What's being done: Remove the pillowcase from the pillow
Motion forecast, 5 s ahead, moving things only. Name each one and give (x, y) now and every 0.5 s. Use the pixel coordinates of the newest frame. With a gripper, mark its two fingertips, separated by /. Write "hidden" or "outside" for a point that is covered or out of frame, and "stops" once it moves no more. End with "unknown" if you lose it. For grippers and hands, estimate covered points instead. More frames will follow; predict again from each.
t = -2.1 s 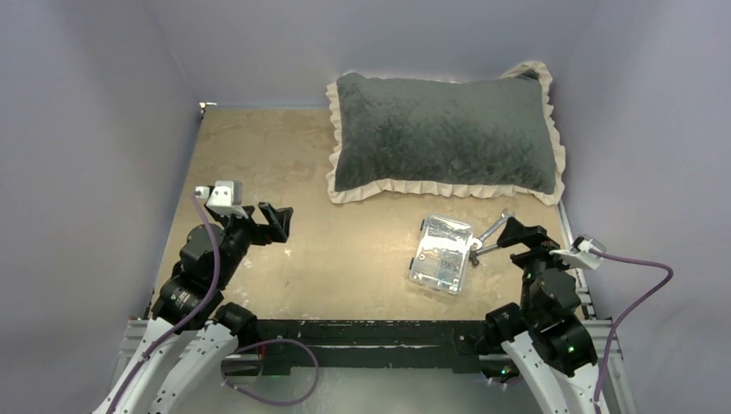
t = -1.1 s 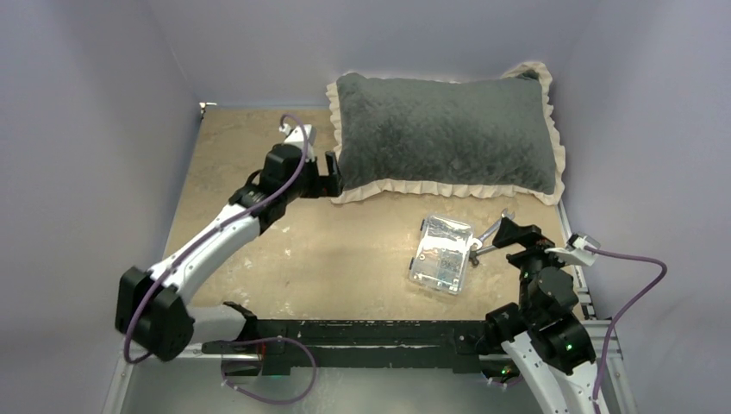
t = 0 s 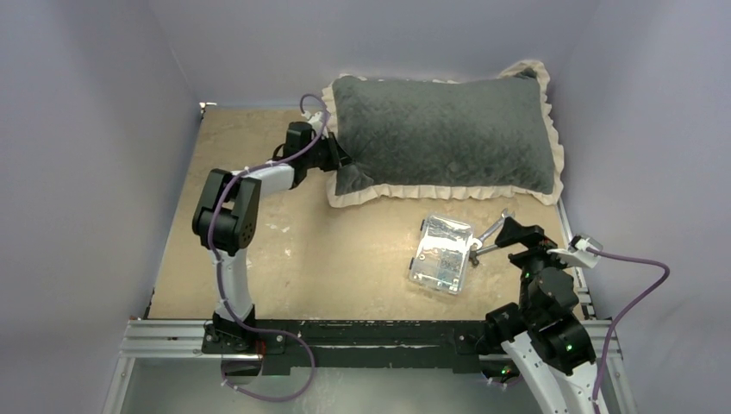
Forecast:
grey and white ruffled pillowcase: (443, 137) (383, 138) (383, 141) (383, 144) (373, 150) (349, 168) (344, 180) (340, 192) (340, 192) (339, 193) (355, 194)
white pillow: (443, 135) (383, 136) (383, 138) (383, 142) (371, 147) (347, 165) (342, 179) (340, 192) (340, 192) (339, 193) (355, 194)
robot's left gripper: (352, 160)/(353, 160) (292, 152)/(293, 151) (290, 159)/(291, 159) (292, 167)/(293, 166) (287, 177)/(287, 177) (292, 207)/(292, 207) (283, 204)/(301, 205) (275, 150)/(300, 148) (291, 165)/(312, 162) (301, 181)/(315, 178) (317, 185)/(330, 182)
robot's right gripper: (510, 218)/(537, 236) (486, 201)/(520, 216) (435, 179)/(467, 187) (419, 173)/(444, 186) (418, 175)/(418, 175) (399, 158)/(399, 158) (402, 161)/(420, 166) (418, 172)/(441, 186) (405, 185)/(421, 200) (378, 189)/(384, 195) (385, 160)/(385, 160)

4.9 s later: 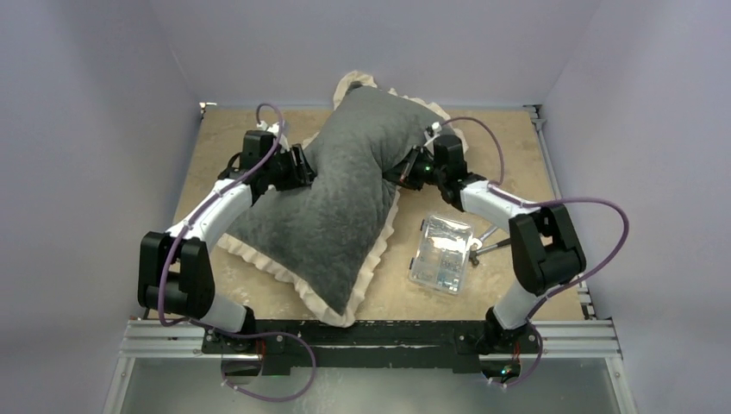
grey and white ruffled pillowcase: (337, 197) (386, 191) (385, 196) (357, 202) (328, 244) (328, 245) (328, 245) (324, 233) (328, 208) stops
white pillow: (337, 197) (385, 191) (384, 196) (357, 202) (331, 240) (330, 241) (330, 241) (324, 230) (328, 207) stops
robot's left gripper: (306, 183)/(319, 179) (357, 203)/(370, 201) (352, 226)/(366, 223) (297, 226)/(317, 219) (240, 205)/(266, 194) (253, 208)/(280, 199) (288, 230)/(312, 221) (299, 216)/(306, 214) (328, 172)/(328, 172) (284, 146)/(308, 139) (271, 201)/(298, 190)
robot's right gripper: (381, 175)/(381, 175) (389, 133)/(389, 133) (354, 154)/(354, 154) (315, 174)/(317, 174) (275, 188)/(297, 186) (340, 181)/(368, 180) (370, 237)/(391, 236) (353, 251)/(353, 251) (325, 236)/(326, 236) (334, 230)/(354, 217) (384, 165)/(415, 158)

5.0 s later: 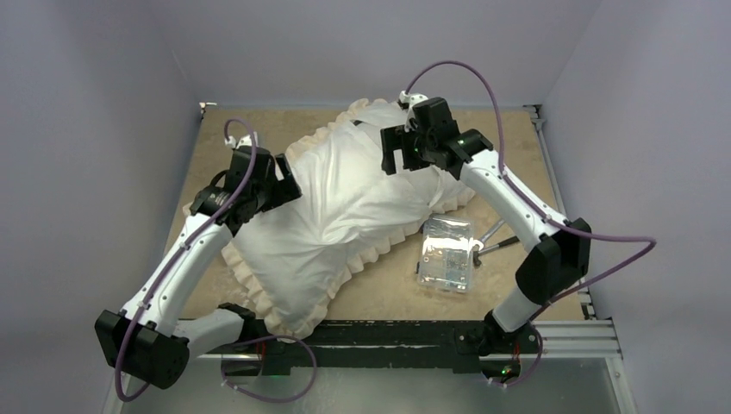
grey and white ruffled pillowcase: (330, 213) (331, 214) (332, 205) (319, 183) (314, 206) (314, 213) (310, 208) (296, 193) stops
white pillow: (330, 210) (331, 211) (332, 203) (319, 183) (314, 205) (314, 210) (310, 206) (295, 191) stops
robot's left gripper: (271, 200)/(298, 189) (278, 220)/(302, 207) (302, 198)/(302, 198) (284, 132)/(284, 132) (286, 120)/(295, 119) (275, 139)/(301, 134) (282, 191)/(307, 186) (274, 194)/(300, 189) (275, 198)/(301, 193) (279, 200)/(304, 195) (293, 207)/(316, 204)
robot's right gripper: (384, 165)/(415, 158) (386, 175)/(412, 169) (394, 171)/(394, 171) (361, 174)/(361, 174) (316, 210)/(328, 206) (373, 187)/(402, 181) (382, 237)/(409, 230) (351, 209)/(377, 203) (346, 169)/(378, 165) (338, 177)/(370, 173) (373, 204)/(402, 203)

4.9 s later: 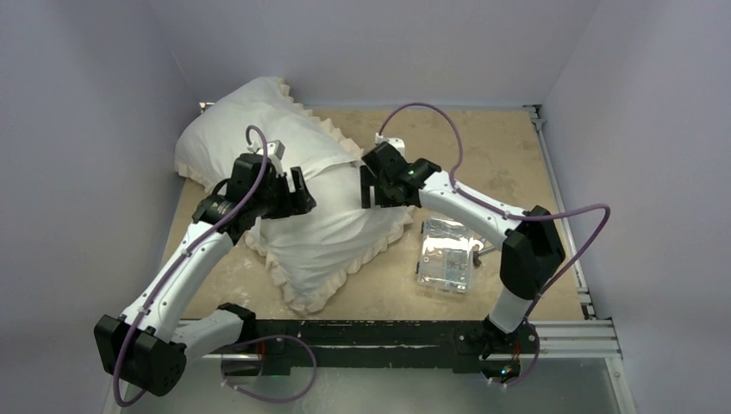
white pillow: (294, 190) (298, 189) (298, 189) (298, 189) (297, 188) (290, 181) (287, 176) (289, 174) stops
robot's left gripper: (291, 207)/(314, 203) (331, 203)/(352, 200) (361, 197)/(386, 195) (352, 211)/(380, 206) (362, 209)/(362, 209) (332, 189)/(332, 189) (329, 177)/(329, 177) (353, 167)/(353, 167) (355, 168)/(355, 168) (357, 166)/(357, 166) (365, 155)/(365, 155)
robot's right gripper: (370, 201)/(399, 199) (393, 211)/(397, 212) (385, 218)/(385, 218) (383, 221)/(383, 221) (388, 219)/(388, 219) (399, 206)/(399, 206) (395, 213)/(396, 213) (393, 210)/(416, 206) (354, 220)/(373, 204) (357, 225)/(358, 223) (358, 253)/(358, 253)

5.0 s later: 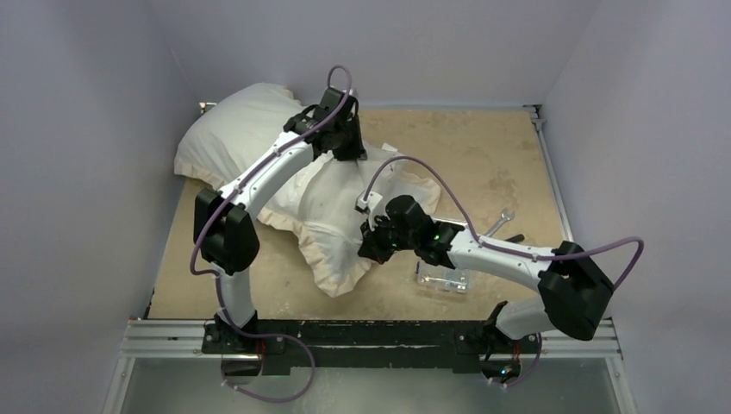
grey and white ruffled pillowcase: (300, 184) (296, 184) (295, 185) (300, 193) (300, 193) (300, 193) (297, 190) (298, 186) (298, 185) (310, 182) (332, 175)
white pillow: (289, 168) (284, 159) (284, 158) (291, 182) (292, 184) (292, 183) (287, 172) (290, 165) (290, 164) (306, 164) (334, 170)
robot's left gripper: (364, 155)/(364, 155) (351, 134)/(351, 134) (348, 136)/(352, 134) (296, 121)/(324, 114) (257, 193)/(290, 184) (258, 220)/(289, 208) (273, 230)/(302, 219) (294, 236)/(309, 230) (301, 235)/(317, 227) (294, 219)/(295, 219) (282, 187)/(282, 187)
robot's right gripper: (357, 256)/(357, 256) (351, 270)/(351, 270) (355, 265)/(359, 261) (348, 246)/(375, 227) (327, 236)/(355, 219) (336, 231)/(340, 229) (348, 210)/(348, 210) (353, 196)/(353, 196) (351, 193)/(351, 193) (359, 183)/(359, 183) (387, 185)/(387, 185)

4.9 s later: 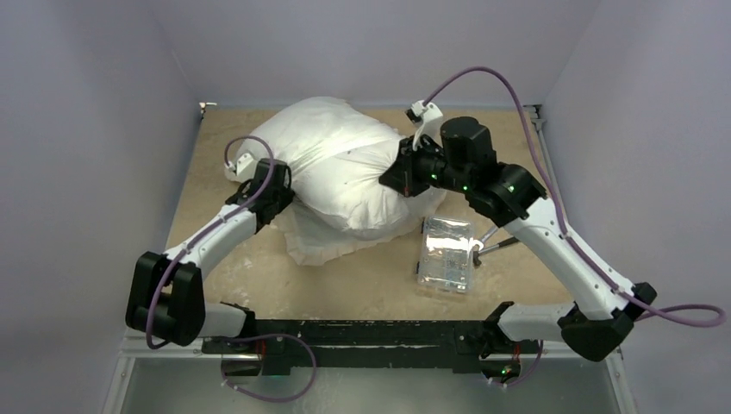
grey and white ruffled pillowcase: (331, 175) (337, 173) (338, 167) (338, 164) (338, 164) (342, 164) (346, 164) (347, 163) (351, 159) (372, 167) (377, 169)
white pillow: (333, 167) (337, 181) (337, 192) (336, 196) (336, 196) (330, 196) (323, 197) (323, 196) (318, 190) (330, 186) (333, 204)
robot's left gripper: (283, 196)/(283, 196) (282, 184)/(286, 181) (252, 167)/(278, 152) (285, 194)/(316, 182) (334, 201)/(368, 198) (333, 211)/(368, 212) (318, 222)/(355, 223) (330, 238)/(335, 238) (312, 224)/(312, 224) (286, 209)/(286, 209) (304, 196)/(333, 201)
robot's right gripper: (384, 176)/(384, 176) (362, 239)/(362, 239) (325, 240)/(337, 226) (387, 207)/(412, 199) (398, 225)/(403, 224) (365, 230)/(365, 230) (355, 234)/(355, 234) (354, 231)/(354, 231) (400, 178)/(400, 178) (462, 150)/(462, 150) (444, 179)/(451, 180)

